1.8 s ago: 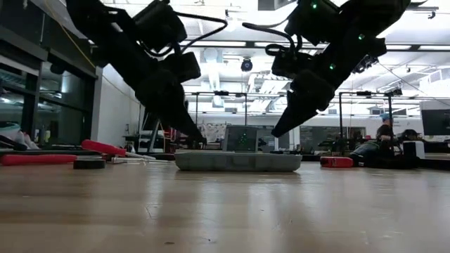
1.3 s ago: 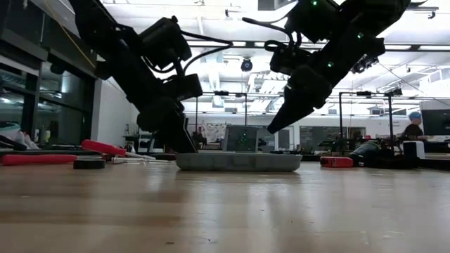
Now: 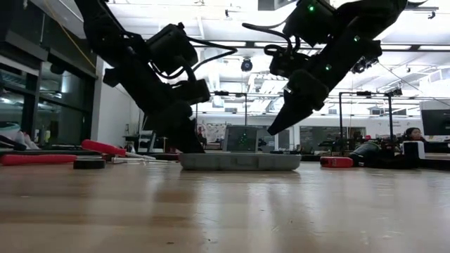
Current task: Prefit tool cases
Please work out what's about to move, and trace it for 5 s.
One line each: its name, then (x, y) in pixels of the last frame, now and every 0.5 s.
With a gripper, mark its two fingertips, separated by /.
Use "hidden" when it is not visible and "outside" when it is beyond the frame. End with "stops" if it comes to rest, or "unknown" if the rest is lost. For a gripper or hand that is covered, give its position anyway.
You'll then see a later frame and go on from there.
gray plastic tool case: (240, 161) (236, 160) (236, 160) (236, 160) (234, 160) (229, 160) stops
robot's left gripper: (198, 174)/(198, 175) (205, 154)/(205, 154) (202, 150)/(202, 150) (201, 156)/(202, 157) (197, 177)/(197, 179) (198, 170)/(199, 171) (202, 136)/(203, 137) (189, 132)/(189, 132) (195, 132)/(195, 132) (191, 150)/(194, 159) (186, 145)/(189, 155)
robot's right gripper: (270, 132)/(270, 132) (275, 156)/(275, 156) stops

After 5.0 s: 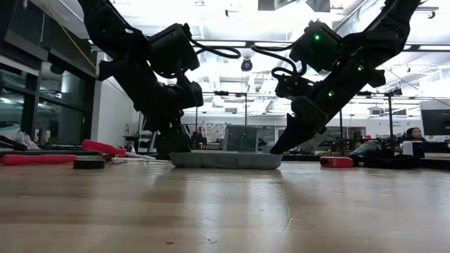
red screwdriver bit holder: hidden hidden hidden hidden hidden (191, 139) (139, 142) (123, 160) stops
robot's left gripper: (186, 145)/(189, 155) (185, 142)/(191, 151) (189, 148)/(195, 157) (188, 157)/(191, 160) (190, 156)/(190, 157) (190, 133)/(190, 133) (139, 140)/(140, 140) (124, 160)/(124, 160) (121, 164)/(123, 164) (121, 158)/(122, 156) (134, 123)/(136, 120)

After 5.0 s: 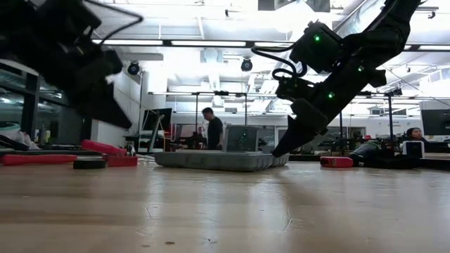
gray plastic tool case: (221, 161) (221, 161) (223, 161) (226, 160) (234, 160) (236, 160) (238, 161) (242, 161) (249, 161) stops
robot's left gripper: (131, 126)/(133, 124) (182, 120)/(182, 119) (208, 147)/(209, 148) (202, 139)/(203, 140) (218, 127)/(218, 127) (225, 123)/(225, 124) (239, 147)/(238, 151) (238, 160)/(235, 164) (240, 175)/(240, 176) (249, 161)/(249, 161) (236, 128)/(236, 128)
robot's right gripper: (273, 155)/(273, 155) (265, 146)/(265, 146) (255, 156)/(255, 156) (273, 161)/(273, 161) (281, 152)/(281, 152) (273, 146)/(273, 146) (269, 142)/(269, 142) (270, 143)/(270, 143) (277, 150)/(277, 150) (279, 150)/(279, 150) (263, 137)/(263, 137)

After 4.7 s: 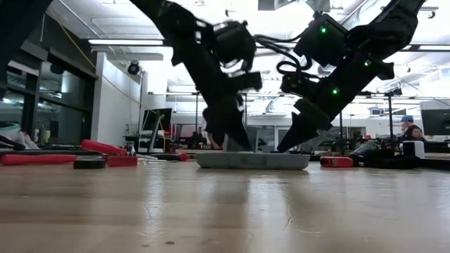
gray plastic tool case: (252, 161) (252, 161) (252, 161) (253, 161) (250, 161) (248, 161) (250, 160) (249, 160) (238, 156) (248, 159) (257, 162)
black and red screwdriver: (167, 157) (167, 157) (167, 157) (167, 157) (167, 157) (167, 157) (167, 157) (166, 157) (159, 156) (155, 156) (151, 156)
robot's left gripper: (249, 145)/(249, 145) (230, 140)/(230, 140) (226, 149)/(228, 151) (221, 155)/(223, 157) (224, 159)/(227, 160) (222, 162)/(224, 163) (218, 164)/(220, 165) (219, 164)/(221, 165) (219, 173)/(221, 175) (222, 175)/(224, 176) (223, 167)/(223, 167)
robot's right gripper: (278, 150)/(278, 150) (262, 137)/(263, 137) (253, 152)/(253, 149) (249, 157)/(249, 155) (248, 162)/(248, 161) (247, 176)/(248, 174) (250, 170)/(250, 169) (254, 158)/(254, 158) (251, 146)/(251, 146) (251, 147)/(251, 147) (266, 150)/(266, 150)

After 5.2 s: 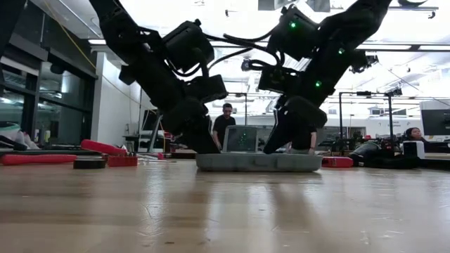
gray plastic tool case: (259, 162) (259, 162) (253, 162) (248, 162) (247, 162) (244, 162) (249, 162) (251, 162) stops
robot's right gripper: (265, 152)/(265, 151) (255, 162)/(254, 157) (252, 170)/(252, 164) (248, 176)/(247, 174) (246, 179)/(247, 178) (242, 177)/(244, 177) (244, 158)/(245, 159) (252, 150)/(252, 150) (253, 155)/(250, 154) (251, 155)/(249, 157) (249, 164)/(246, 167)

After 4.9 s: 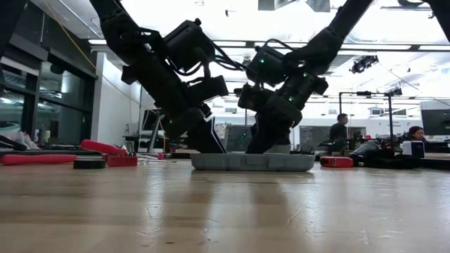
gray plastic tool case: (252, 162) (258, 163) (262, 163) (264, 162) (269, 159) (272, 158) (266, 162) stops
robot's left gripper: (226, 157)/(226, 160) (229, 165)/(229, 169) (231, 164)/(232, 167) (231, 163)/(232, 166) (230, 164)/(232, 167) (230, 169)/(232, 173) (228, 171)/(229, 175) (228, 171)/(230, 175) (230, 170)/(231, 174) (233, 169)/(234, 172) (234, 168)/(236, 171)
robot's right gripper: (248, 163)/(245, 165) (261, 171)/(256, 173) (264, 178)/(259, 178) (263, 180)/(261, 178) (263, 177)/(263, 175) (266, 151)/(266, 150) (266, 130)/(266, 130) (261, 136)/(262, 138) (256, 139)/(261, 144) (256, 149)/(262, 155) (251, 157)/(258, 163)

